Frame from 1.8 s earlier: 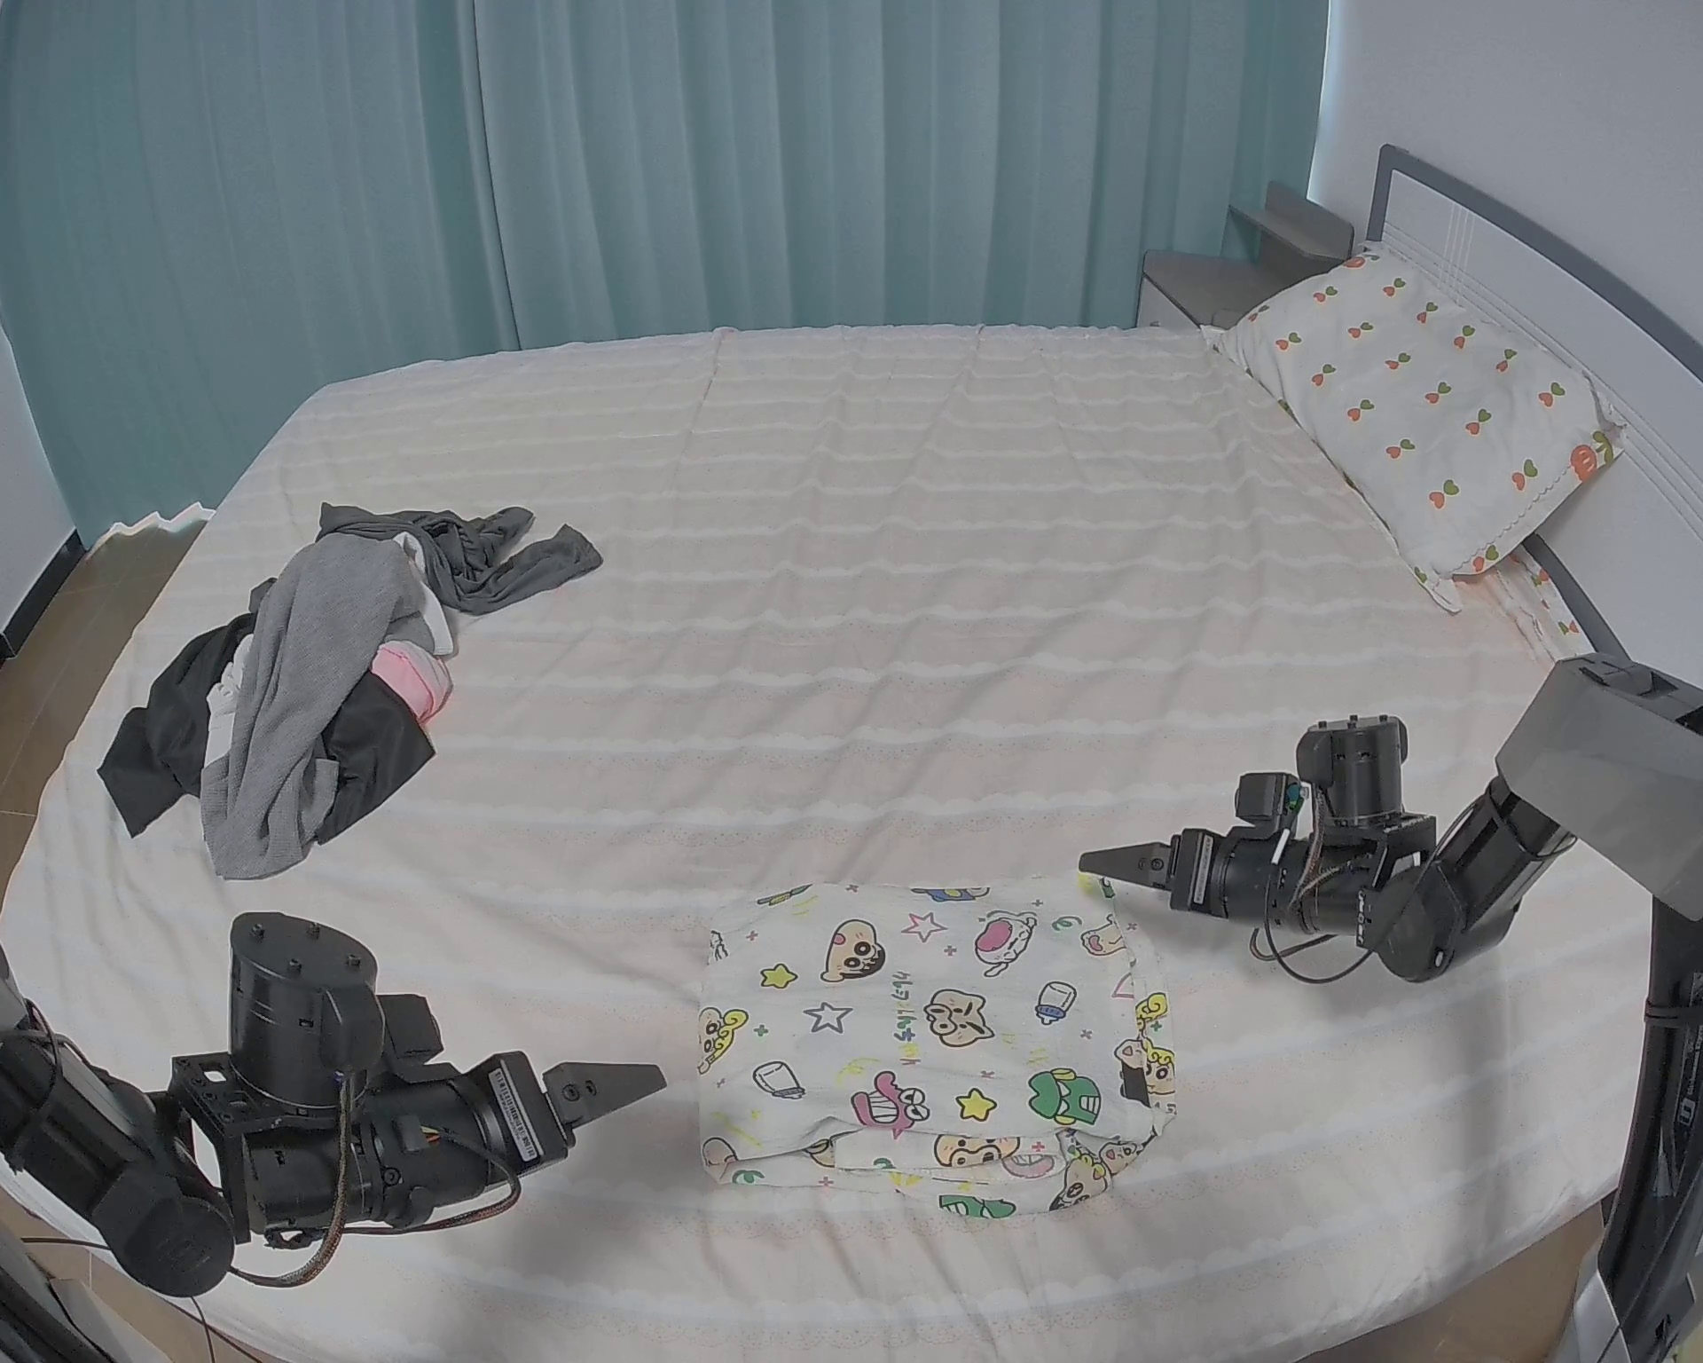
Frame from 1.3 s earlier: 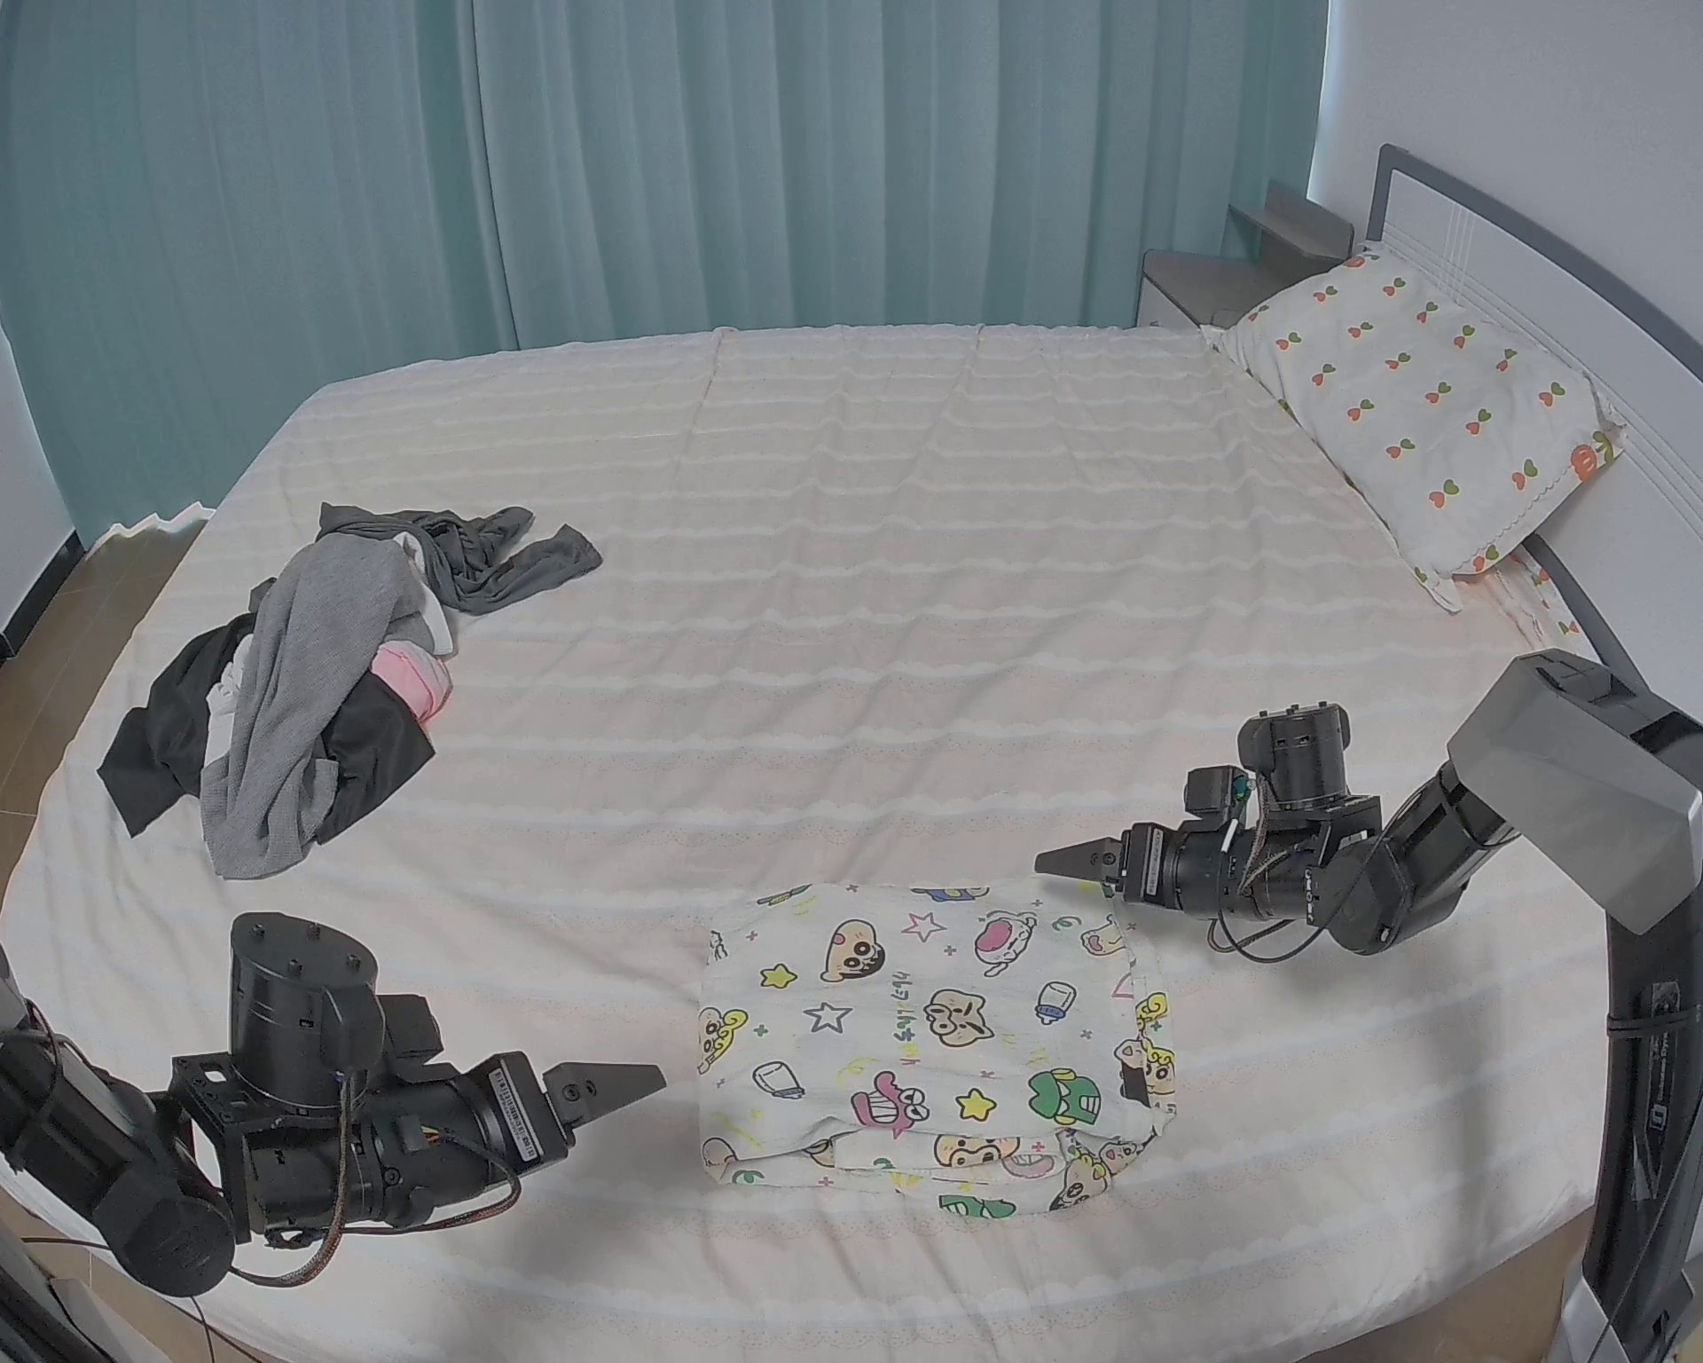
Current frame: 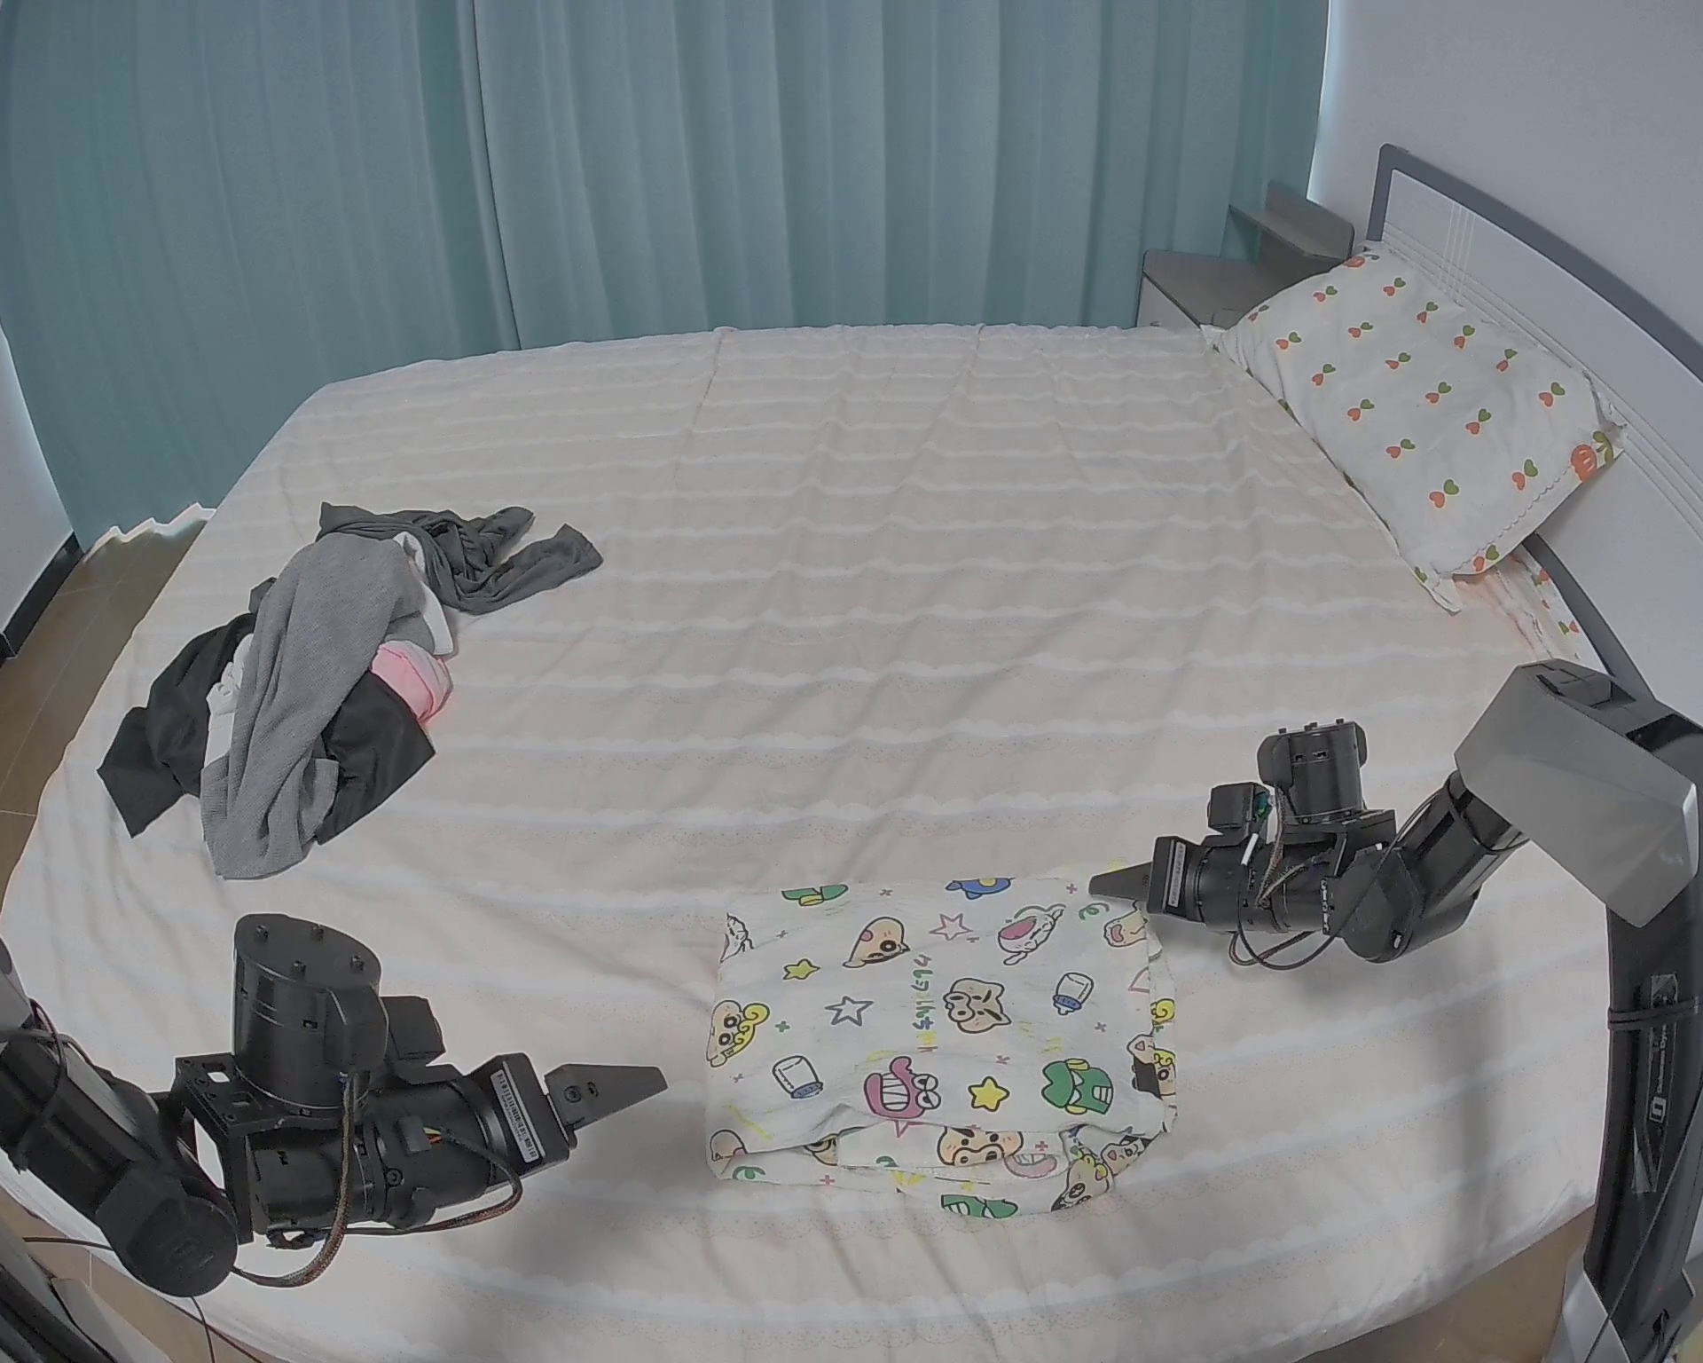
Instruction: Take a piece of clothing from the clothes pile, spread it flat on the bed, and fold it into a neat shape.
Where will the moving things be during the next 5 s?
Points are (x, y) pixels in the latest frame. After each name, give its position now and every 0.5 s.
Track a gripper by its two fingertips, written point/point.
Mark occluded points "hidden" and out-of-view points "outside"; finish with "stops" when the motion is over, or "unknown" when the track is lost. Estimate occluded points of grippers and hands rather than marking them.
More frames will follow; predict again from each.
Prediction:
robot's left gripper: (551, 1134)/(657, 1082) (550, 1133)/(657, 1081) (551, 1134)/(657, 1082) (550, 1134)/(657, 1082) (551, 1134)/(657, 1081) (550, 1134)/(657, 1081) (551, 1133)/(657, 1081) (563, 1114)/(669, 1060) (651, 1049)/(760, 1009) (730, 1043)/(831, 1009) (750, 1054)/(836, 1027)
robot's right gripper: (1089, 882)/(1130, 895) (1112, 953)/(1194, 974) (1089, 1071)/(1175, 1074) (1115, 1107)/(1132, 1107) (1146, 1141)/(1149, 1141) (1170, 1156)/(1173, 1156) (1177, 1179)/(1183, 1178) (1136, 1148)/(1219, 1134) (1133, 1043)/(1212, 1042) (1122, 1038)/(1198, 1048) (1140, 1034)/(1210, 1046)

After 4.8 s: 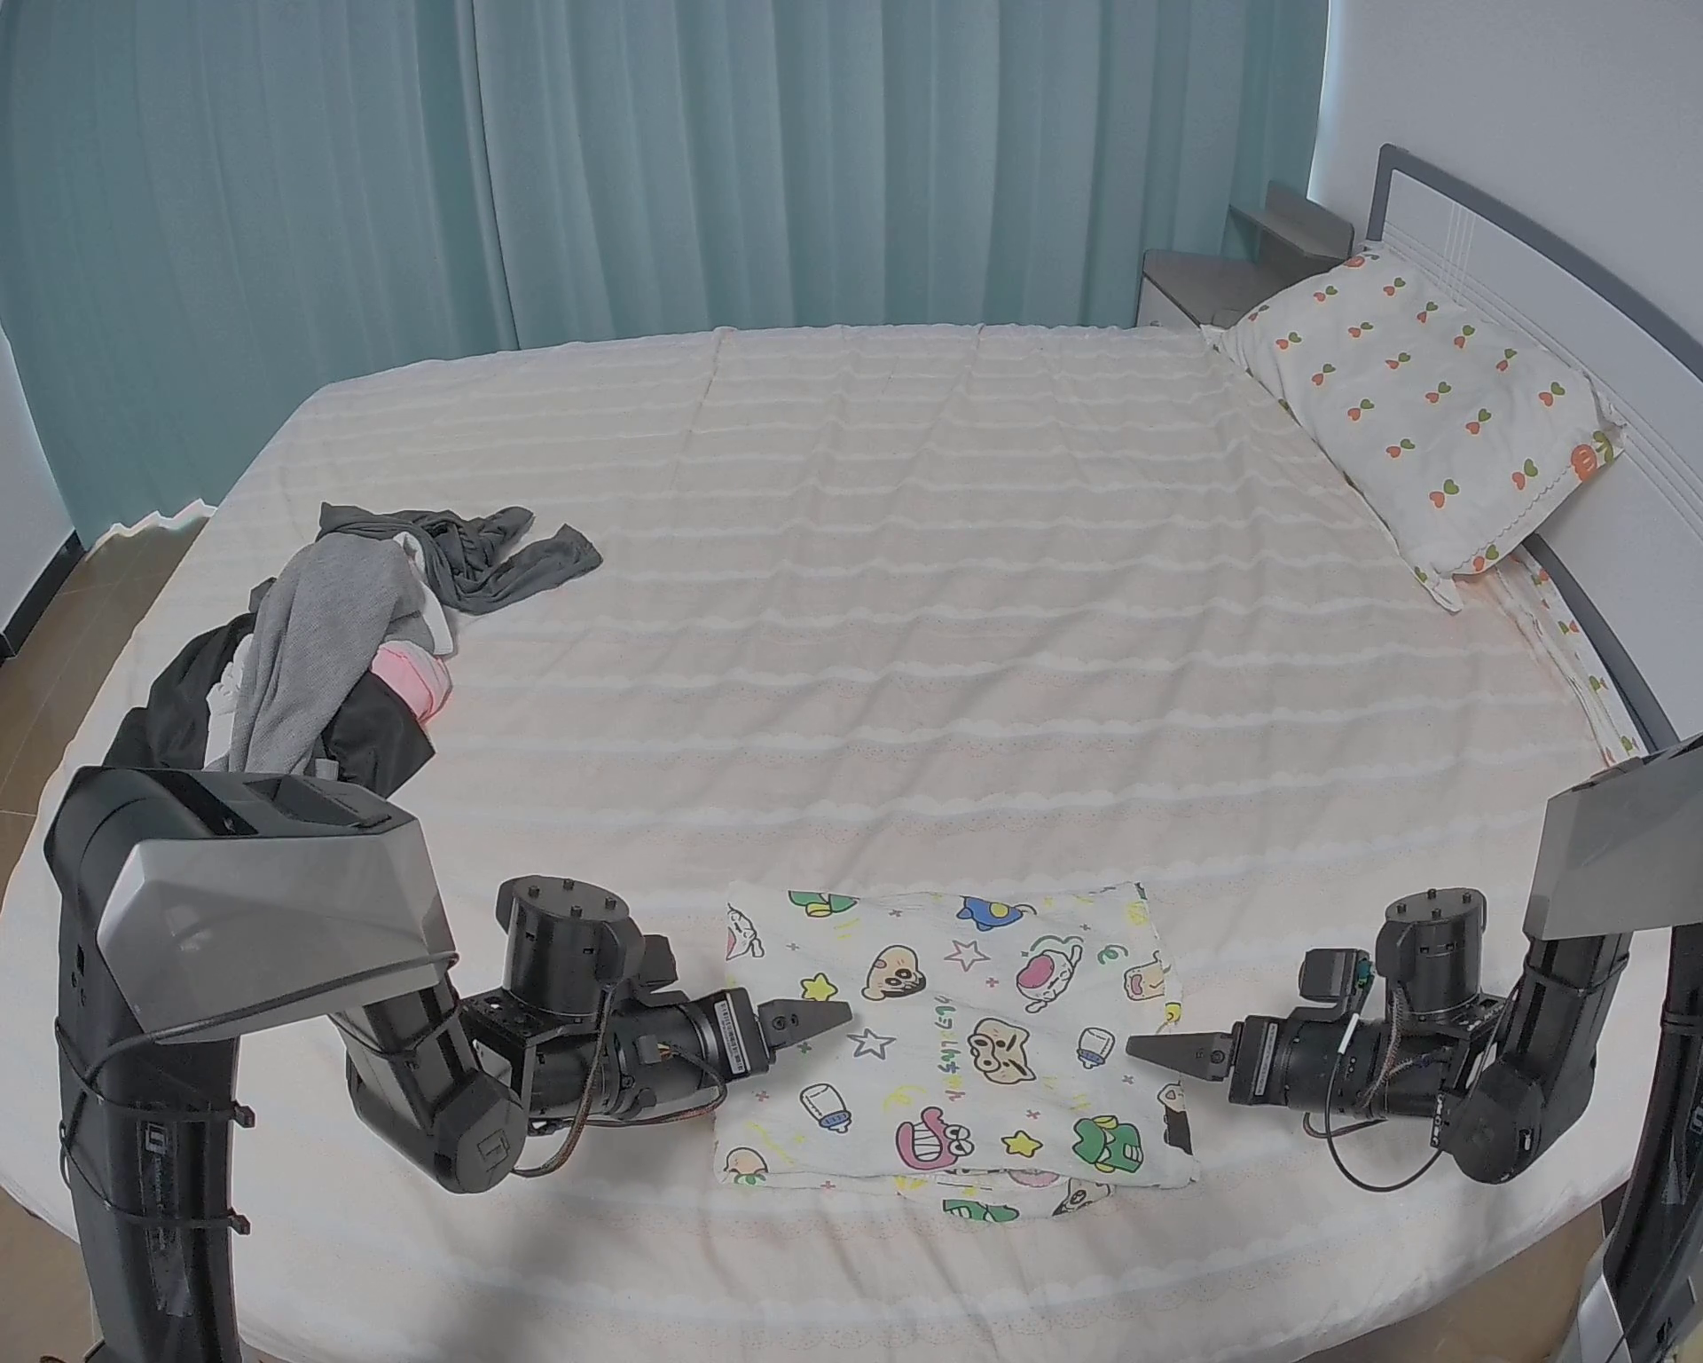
white cartoon-print garment: (953, 1046) (944, 1048) (900, 1050) (764, 1044) (564, 1024) (434, 1011) (406, 1011) stops
robot's left gripper: (747, 1045)/(843, 1014) (777, 1060)/(783, 1058) (724, 1062)/(729, 1060) (570, 1028)/(574, 1026) (360, 998)/(363, 994) (245, 1000)/(248, 996) (235, 1031)/(252, 995) (163, 1004)/(186, 925) (124, 868)/(114, 795) (194, 907)/(111, 864) outside
robot's right gripper: (1134, 1044)/(1208, 1052) (1144, 1052)/(1212, 1065) (1164, 1041)/(1230, 1061) (1171, 1041)/(1236, 1062) (1173, 1049)/(1239, 1070) (1173, 1051)/(1239, 1071) (1177, 1052)/(1244, 1071) (1257, 953)/(1319, 973) (1425, 914)/(1477, 922) (1539, 1071)/(1590, 1042) (1629, 1180)/(1684, 1086)

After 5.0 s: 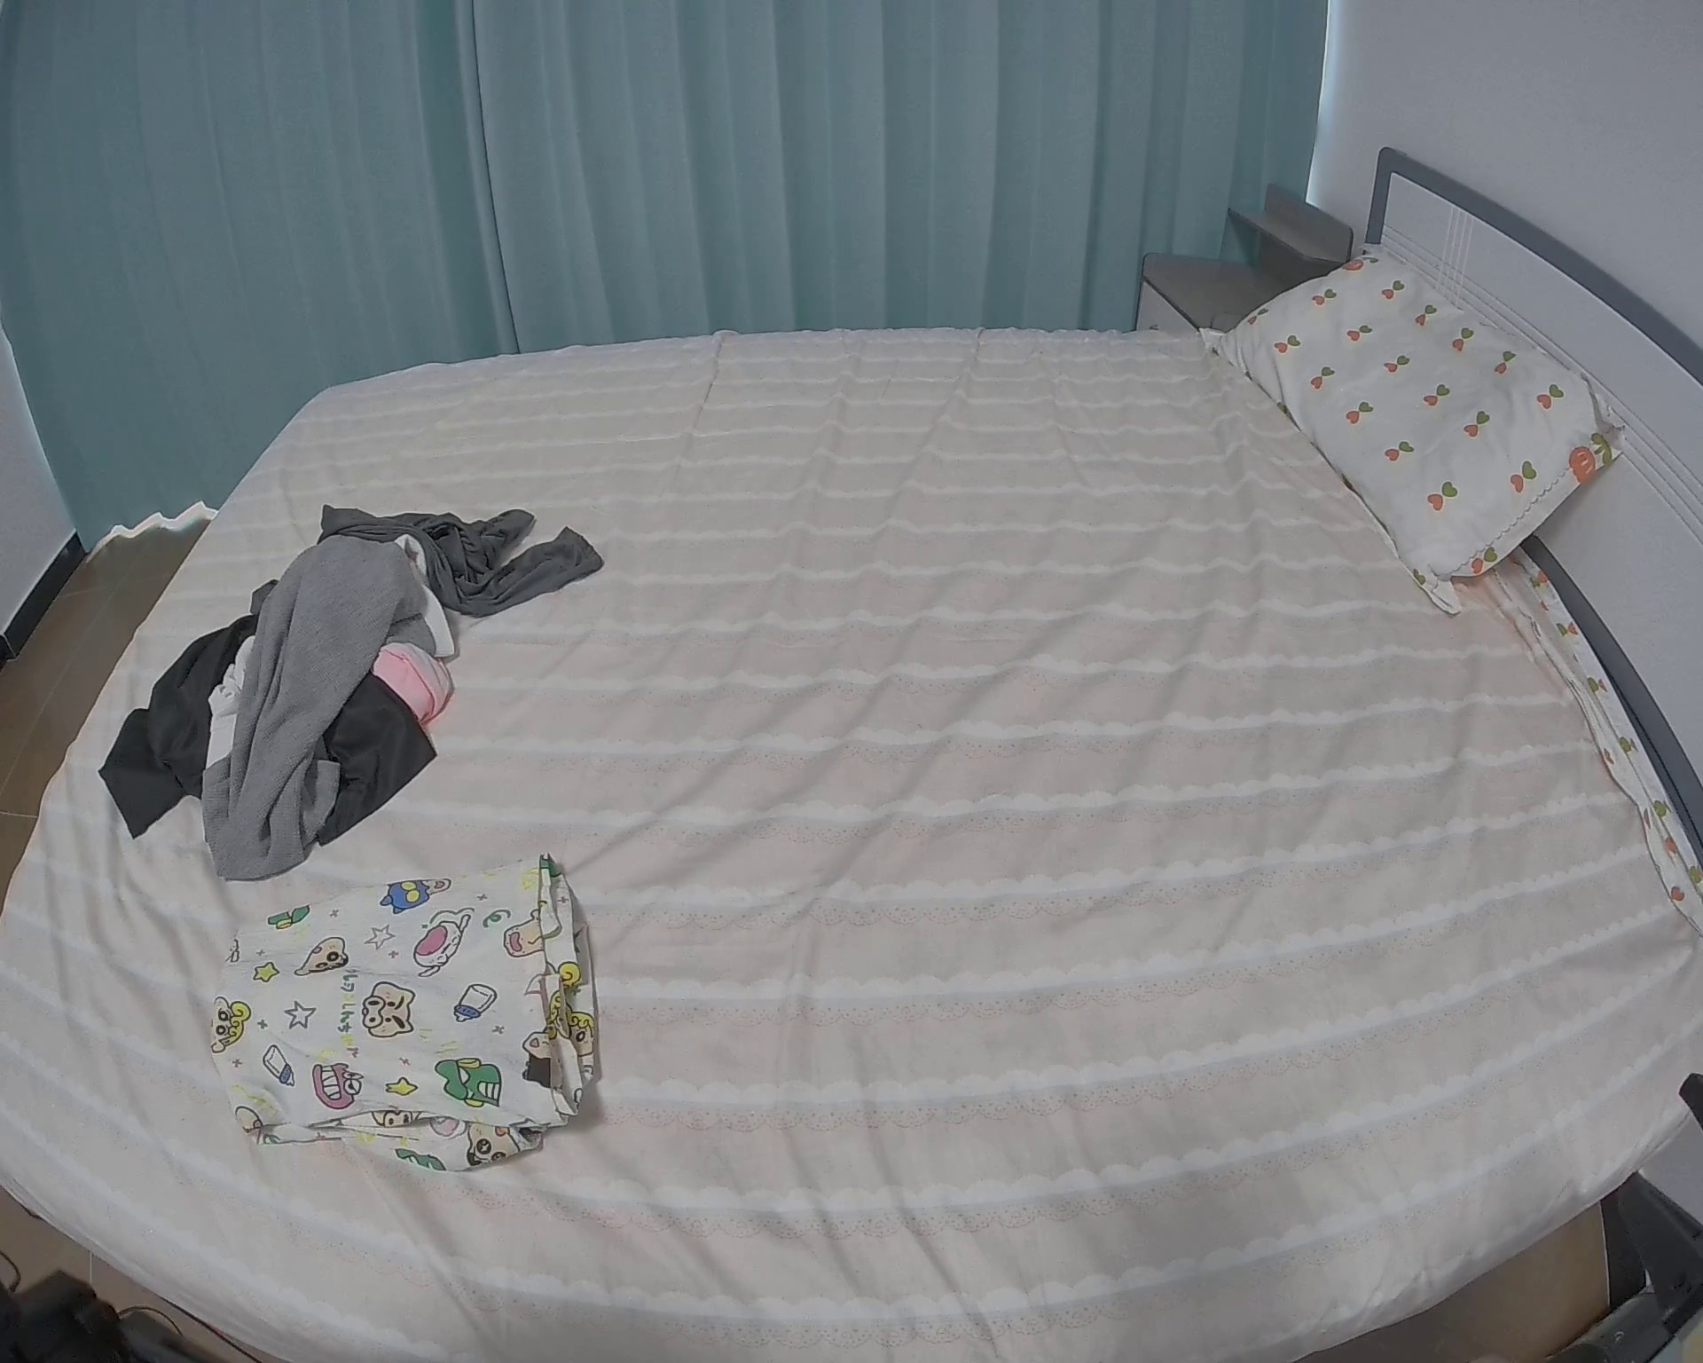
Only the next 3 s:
robot's left gripper: outside outside outside (262, 1271)/outside (54, 1111)/(153, 1139) (86, 1139)/(208, 1193) (86, 1139)/(209, 1193)
robot's right gripper: (1629, 1180)/(1684, 1086) (1547, 1273)/(1635, 1140) (1587, 1169)/(1683, 1084) (1591, 1162)/(1683, 1086) (1589, 1164)/(1686, 1083) (1591, 1162)/(1689, 1084) (1581, 1174)/(1676, 1091)

